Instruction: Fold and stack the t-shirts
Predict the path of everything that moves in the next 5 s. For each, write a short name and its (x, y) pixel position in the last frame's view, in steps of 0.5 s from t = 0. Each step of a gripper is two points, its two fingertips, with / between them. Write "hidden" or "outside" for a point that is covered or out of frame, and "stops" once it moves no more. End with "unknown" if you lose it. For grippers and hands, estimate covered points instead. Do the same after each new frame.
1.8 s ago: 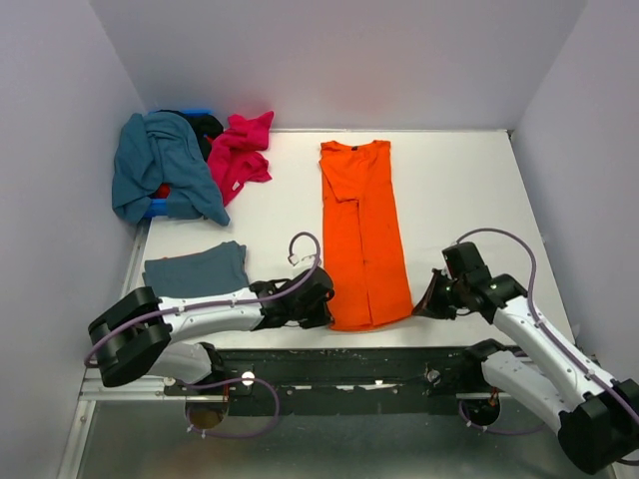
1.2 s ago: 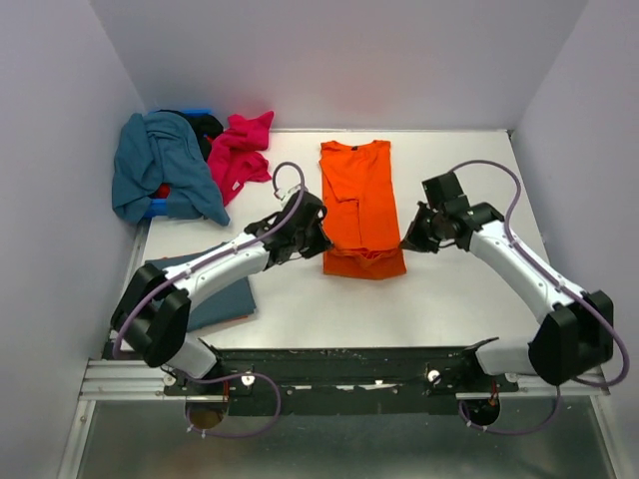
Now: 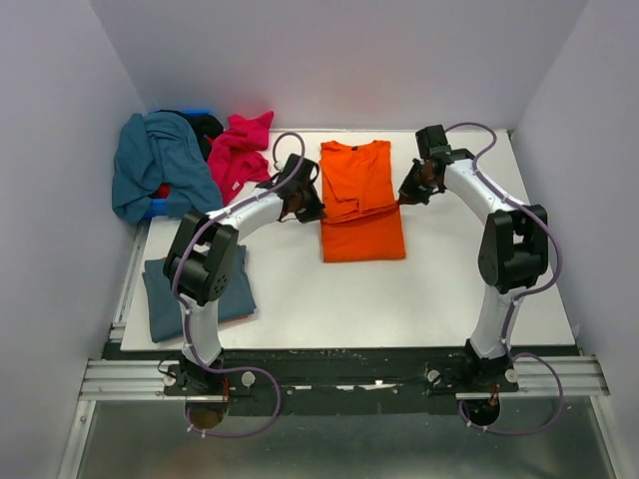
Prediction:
orange t-shirt: (359, 203) (359, 201) (359, 201) (359, 201) (359, 201) (359, 201) (358, 206) (361, 216) (362, 216) (362, 209) (362, 206)
robot's left gripper: (324, 215)/(324, 215) (316, 210)/(338, 197) (315, 248)/(333, 241) (322, 255)/(335, 250) (320, 255)/(330, 251) (329, 253)/(329, 253) (321, 251)/(321, 251) (318, 257)/(318, 257) (316, 202)/(316, 202) (323, 171)/(323, 171) (309, 184)/(330, 176)
robot's right gripper: (400, 202)/(400, 202) (397, 190)/(406, 196) (404, 233)/(410, 237) (402, 249)/(406, 252) (401, 250)/(401, 250) (399, 249)/(399, 249) (402, 242)/(402, 242) (412, 257)/(412, 257) (405, 213)/(405, 213) (404, 177)/(404, 177) (407, 179)/(419, 188)

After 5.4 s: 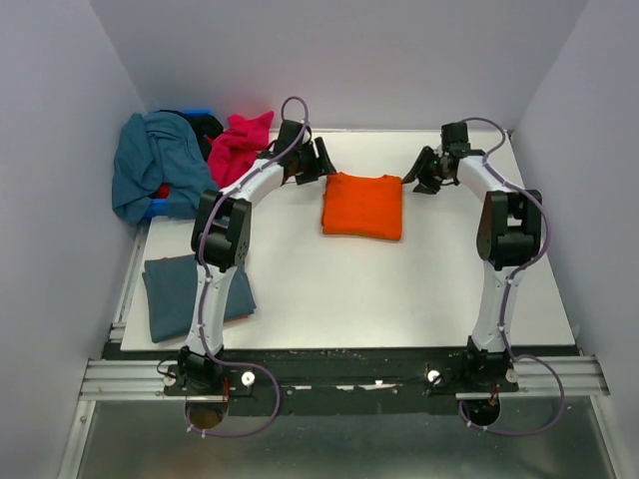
orange t-shirt: (362, 206) (362, 206) (362, 205) (359, 209) (347, 214) (322, 217) (277, 239) (231, 274) (209, 280) (202, 288) (197, 296)
robot's left gripper: (316, 179)/(335, 172) (322, 182)/(334, 178) (328, 180)/(334, 177) (331, 178)/(331, 178) (316, 183)/(316, 183) (294, 191)/(294, 191) (224, 214)/(224, 214) (160, 264)/(160, 264) (143, 262)/(143, 262) (135, 278)/(135, 278) (121, 291)/(121, 291)
robot's right gripper: (402, 183)/(413, 190) (393, 182)/(402, 188) (391, 185)/(395, 187) (392, 185)/(392, 185) (386, 189)/(386, 189) (379, 198)/(379, 198) (328, 219)/(328, 219) (269, 265)/(269, 265) (245, 255)/(245, 255) (240, 258)/(240, 258) (236, 275)/(236, 275)

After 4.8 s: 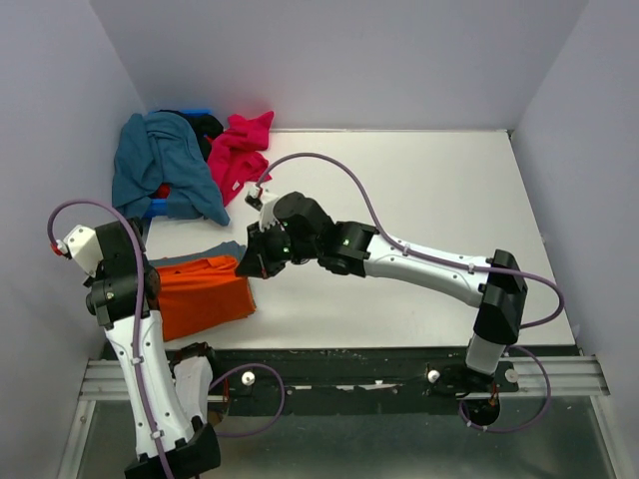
robot's left gripper: (126, 288)/(126, 288) (122, 289)/(122, 289) (122, 281)/(122, 281) (127, 270)/(127, 270) (127, 273)/(152, 251) (123, 256)/(137, 241) (152, 257)/(152, 257) (153, 257)/(153, 257) (164, 263)/(164, 263) (140, 253)/(140, 253) (148, 267)/(148, 267)
robot's right gripper: (239, 270)/(239, 270) (234, 275)/(234, 275) (228, 264)/(228, 264) (225, 250)/(225, 250) (225, 235)/(239, 233) (225, 258)/(225, 257) (216, 298)/(216, 298) (199, 313)/(199, 313) (212, 314)/(212, 314) (213, 304)/(213, 304) (224, 305)/(224, 305)

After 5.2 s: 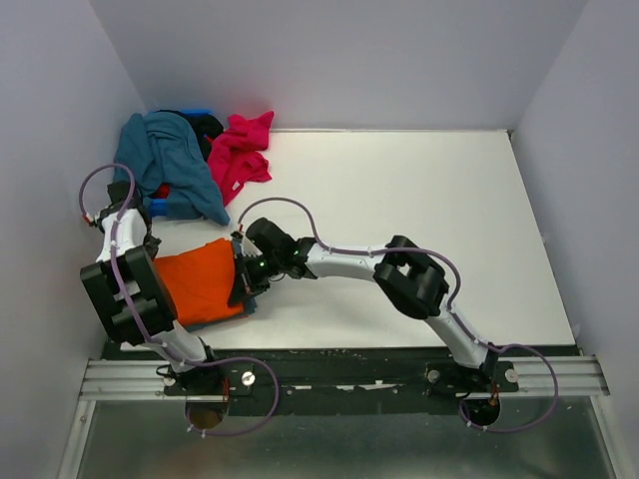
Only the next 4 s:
robot's left gripper: (146, 266)/(146, 266) (141, 264)/(141, 264) (166, 312)/(166, 312) (167, 323)/(167, 323) (151, 310)/(151, 310) (214, 245)/(214, 245) (287, 233)/(313, 225) (292, 228)/(321, 228) (289, 224)/(318, 226)
robot's right gripper: (230, 304)/(230, 304) (216, 255)/(216, 255) (213, 258)/(213, 258) (213, 264)/(213, 264) (222, 262)/(222, 262) (294, 214)/(294, 214) (376, 225)/(402, 227) (406, 246)/(435, 251) (408, 241)/(438, 247)

